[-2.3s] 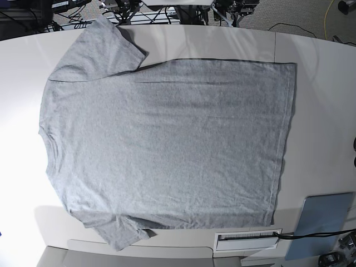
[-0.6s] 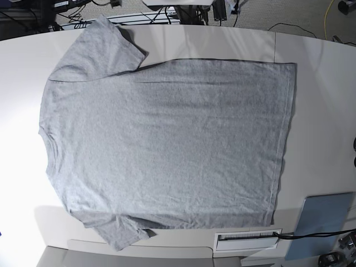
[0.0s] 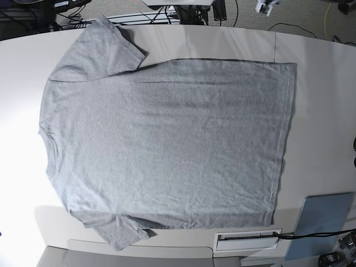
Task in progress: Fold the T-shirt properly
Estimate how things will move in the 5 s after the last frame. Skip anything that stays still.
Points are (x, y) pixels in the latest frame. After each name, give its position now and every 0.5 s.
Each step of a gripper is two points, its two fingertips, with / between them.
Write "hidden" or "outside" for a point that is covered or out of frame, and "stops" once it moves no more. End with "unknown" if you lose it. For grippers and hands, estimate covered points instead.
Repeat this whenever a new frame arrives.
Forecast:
robot's left gripper: (260, 3)/outside (275, 48)/(264, 38) (277, 82)/(269, 71) (288, 74)/(281, 63) (292, 87)/(284, 76) (285, 77)/(284, 76) stops
robot's right gripper: outside (69, 11)/(62, 15) (58, 28)/(51, 33) (53, 37)/(46, 41) (51, 40)/(44, 44) (58, 32)/(47, 42) (58, 43)/(51, 55) (71, 48)/(66, 60) (65, 49)/(60, 61) (70, 50)/(66, 61) (79, 59)/(79, 61)

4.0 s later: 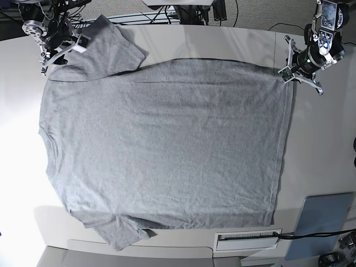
grey T-shirt: (162, 140) (161, 137) (160, 134) (160, 132) (160, 114) (159, 116) (159, 126) (159, 133) stops
robot's left gripper: (284, 77)/(284, 76) (284, 77)/(284, 76) (284, 77)/(283, 76) (281, 68)/(281, 66) (288, 42)/(287, 41) (290, 55)/(289, 54) (294, 83)/(293, 82) (293, 97)/(292, 97) (284, 108)/(283, 107) (284, 111)/(283, 111) (291, 112)/(277, 106)
robot's right gripper: (65, 49)/(60, 61) (70, 50)/(66, 61) (79, 59)/(79, 61) (68, 55)/(68, 56) (65, 29)/(65, 30) (59, 39)/(59, 40) (65, 78)/(64, 79) (64, 98)/(63, 99) (70, 109)/(69, 110) (71, 113)/(70, 114) (71, 109)/(63, 117)

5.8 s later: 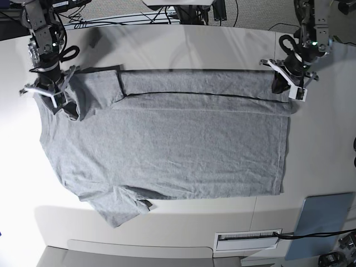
grey T-shirt: (159, 135) (157, 132) (162, 119) (167, 106) (171, 93) stops
robot's left gripper: (275, 94)/(274, 94) (266, 90)/(265, 90) (268, 67)/(267, 67) (269, 50)/(268, 50) (288, 50)/(287, 50) (303, 106)/(290, 103) (309, 150)/(297, 151) (307, 162)/(295, 163) (292, 159)/(284, 159) (306, 159)/(294, 161) (301, 156)/(289, 158)
robot's right gripper: (58, 97)/(57, 98) (63, 81)/(63, 81) (61, 57)/(61, 57) (62, 42)/(62, 43) (58, 52)/(57, 52) (57, 86)/(46, 90) (61, 104)/(49, 108) (62, 98)/(50, 102) stops

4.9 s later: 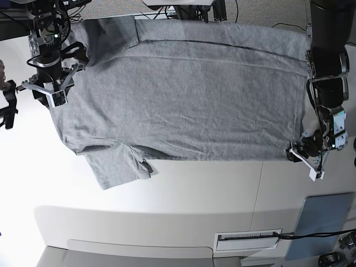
grey T-shirt: (171, 93) (171, 93) (171, 93) (171, 93) (171, 93) (173, 94) (174, 94) (176, 85) (178, 70) (174, 66) (174, 65)
robot's left gripper: (301, 157)/(289, 159) (288, 153)/(286, 153) (288, 153)/(287, 153) (286, 152)/(285, 153) (286, 152)/(285, 152) (286, 152)/(285, 152) (289, 153)/(289, 153) (290, 136)/(289, 136) (303, 115)/(302, 114) (299, 101)/(298, 101) (299, 95)/(298, 95)
robot's right gripper: (62, 97)/(50, 101) (62, 97)/(50, 101) (70, 125)/(54, 130) (77, 164)/(64, 166) (100, 160)/(87, 161) (95, 160)/(94, 160) (90, 172)/(89, 172) (68, 145)/(67, 146) (62, 103)/(61, 104) (60, 80)/(59, 81) (56, 73)/(55, 73)

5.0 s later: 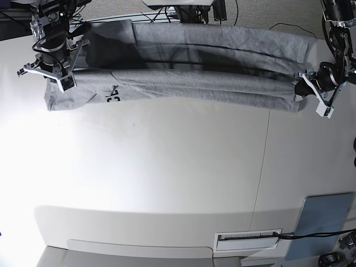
grey T-shirt: (174, 65) (174, 66) (174, 66) (174, 66) (174, 66) (174, 66) (176, 67) (190, 69) (186, 69) (168, 68) (156, 67)
robot's left gripper: (299, 95)/(298, 95) (299, 95)/(298, 94) (303, 94)/(297, 93) (313, 93)/(299, 92) (303, 89)/(292, 89) (299, 82)/(292, 83) (290, 83)/(289, 83) (313, 94)/(311, 94) (292, 93)/(291, 93) (240, 82)/(239, 82) (183, 83)/(182, 82)
robot's right gripper: (56, 73)/(55, 73) (66, 69)/(56, 74) (66, 62)/(57, 67) stops

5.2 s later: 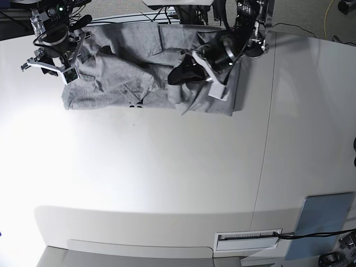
robot's left gripper: (174, 86)/(172, 85) (152, 87)/(138, 77) (180, 100)/(165, 89) (202, 88)/(186, 77) (204, 83)/(189, 70) (222, 97)/(206, 87) (270, 100)/(252, 95) (271, 97)/(254, 92) (271, 97)/(254, 92) (271, 97)/(254, 92) (272, 92)/(255, 87)
robot's right gripper: (67, 63)/(57, 68) (67, 63)/(57, 68) (63, 68)/(53, 72) (43, 55)/(33, 59) (42, 61)/(33, 64) (60, 52)/(52, 55) (66, 65)/(51, 70) (75, 52)/(62, 54) (87, 57)/(75, 59) (100, 58)/(93, 60) (71, 64)/(69, 64)

